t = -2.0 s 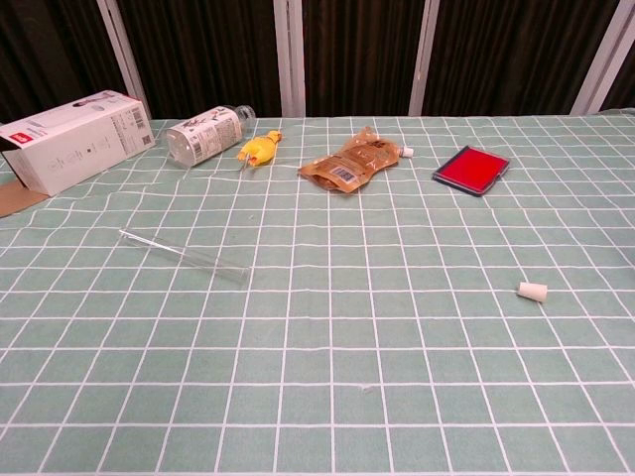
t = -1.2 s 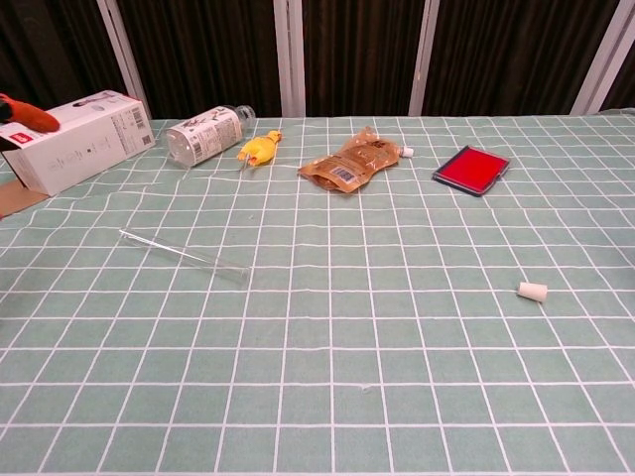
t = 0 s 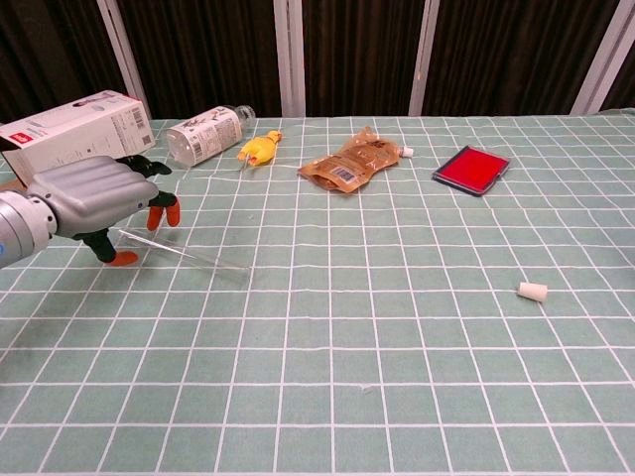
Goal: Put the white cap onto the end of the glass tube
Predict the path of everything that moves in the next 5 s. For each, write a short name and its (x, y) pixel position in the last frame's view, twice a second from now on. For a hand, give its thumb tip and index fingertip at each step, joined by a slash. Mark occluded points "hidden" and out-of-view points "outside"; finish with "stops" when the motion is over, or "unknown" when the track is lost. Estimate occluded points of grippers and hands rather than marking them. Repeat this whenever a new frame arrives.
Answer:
clear glass tube: (185, 255) (185, 255) (185, 255) (192, 248) (204, 218) (206, 155) (193, 108) (189, 107) (183, 106) (178, 104) (177, 105)
left robot hand: (137, 258)/(152, 228) (160, 262)/(169, 237) (162, 256)/(165, 239) (170, 254)/(163, 241) (183, 227)/(176, 214) (186, 174)/(180, 164) (171, 129)/(165, 118) (166, 128)/(159, 117) (160, 127)/(154, 116) (155, 124)/(149, 114) (155, 124)/(149, 115)
right robot hand: outside outside outside outside outside outside (581, 264)/(569, 228) (562, 289)/(553, 255) (543, 304)/(536, 271) (533, 302)/(528, 269) (533, 296)/(530, 267)

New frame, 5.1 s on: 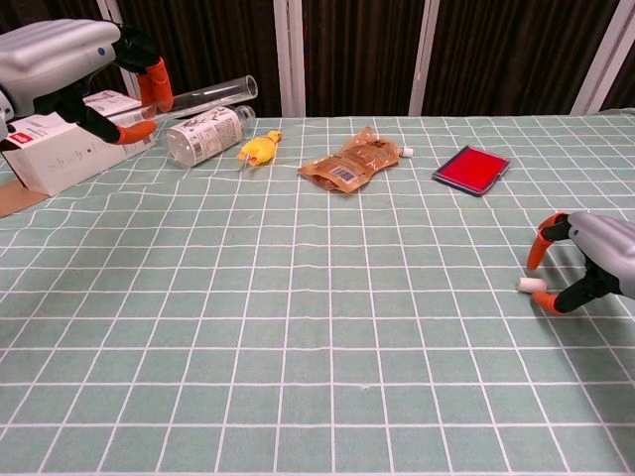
clear glass tube: (178, 105) (179, 105) (178, 108) (194, 119) (233, 144) (268, 156) (270, 151) (269, 153) (288, 160) (298, 162) (299, 162)
white cap: (532, 286) (533, 284) (532, 285) (533, 256) (541, 171) (512, 77) (456, 85) (429, 95) (421, 101) (414, 104) (404, 107)
left robot hand: (155, 125)/(149, 116) (156, 124)/(150, 115) (156, 127)/(149, 118) (173, 139)/(166, 131) (216, 165)/(207, 161) (253, 179)/(241, 176) (256, 174)/(243, 171) (257, 176)/(243, 174) (275, 183)/(261, 182) (285, 185)/(271, 184) (287, 184)/(272, 184)
right robot hand: (533, 295)/(531, 268) (539, 294)/(541, 275) (536, 296)/(539, 277) (535, 269)/(541, 250) (545, 185)/(550, 163) (518, 91)/(519, 65) (465, 96)/(461, 72) (438, 106)/(434, 82) (430, 111)/(426, 88) (424, 115)/(419, 92) (414, 117)/(409, 94)

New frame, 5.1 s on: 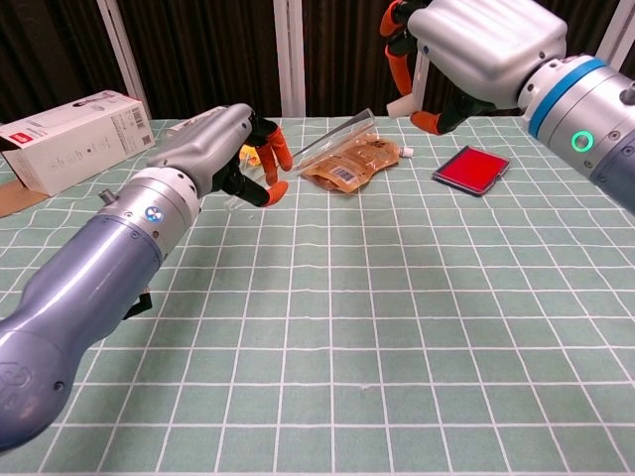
clear glass tube: (299, 162) (304, 163) (308, 166) (310, 167) (315, 169) (319, 170) (316, 165) (298, 173) (272, 203) (252, 220) (228, 231)
white cap: (402, 107) (400, 110) (401, 113) (400, 115) (398, 118) (396, 120) (393, 118) (373, 157) (341, 231) (318, 250) (299, 256)
left robot hand: (287, 183)/(272, 183) (291, 185)/(276, 185) (294, 188)/(279, 188) (296, 189)/(280, 189) (303, 191)/(287, 191) (308, 191)/(292, 192) (305, 186)/(289, 187) (283, 184)/(269, 184) (250, 200)/(240, 198) (230, 218)/(221, 214) (205, 230)/(198, 224)
right robot hand: (412, 118)/(407, 94) (409, 121)/(404, 97) (410, 124)/(405, 100) (410, 125)/(405, 102) (408, 128)/(402, 105) (407, 130)/(400, 108) (411, 131)/(386, 79) (432, 121)/(382, 22) (453, 101)/(409, 1) (458, 96)/(417, 0) (460, 102)/(421, 0)

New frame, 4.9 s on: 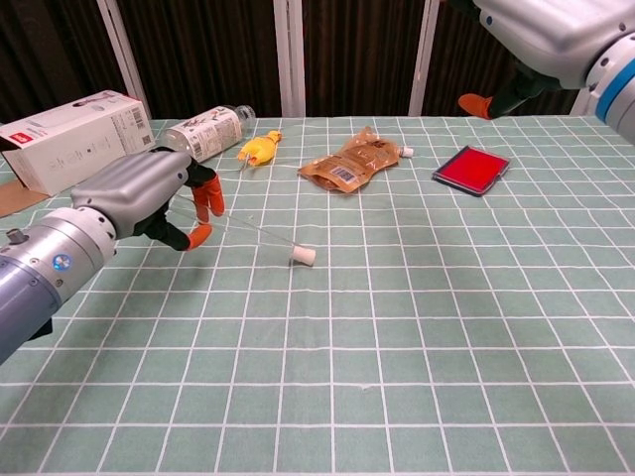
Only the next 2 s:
clear glass tube: (233, 229) (210, 242) (189, 257) (181, 265) (181, 266)
white cap: (303, 255) (282, 260) (265, 265) (259, 268) (259, 269)
left robot hand: (210, 227)/(203, 221) (186, 243)/(178, 238) (169, 259)/(161, 254) (158, 277)/(156, 244) (147, 255)/(153, 178)
right robot hand: (459, 101)/(421, 0) (457, 103)/(419, 0) (454, 104)/(417, 0) (454, 109)/(415, 0) (473, 110)/(439, 0)

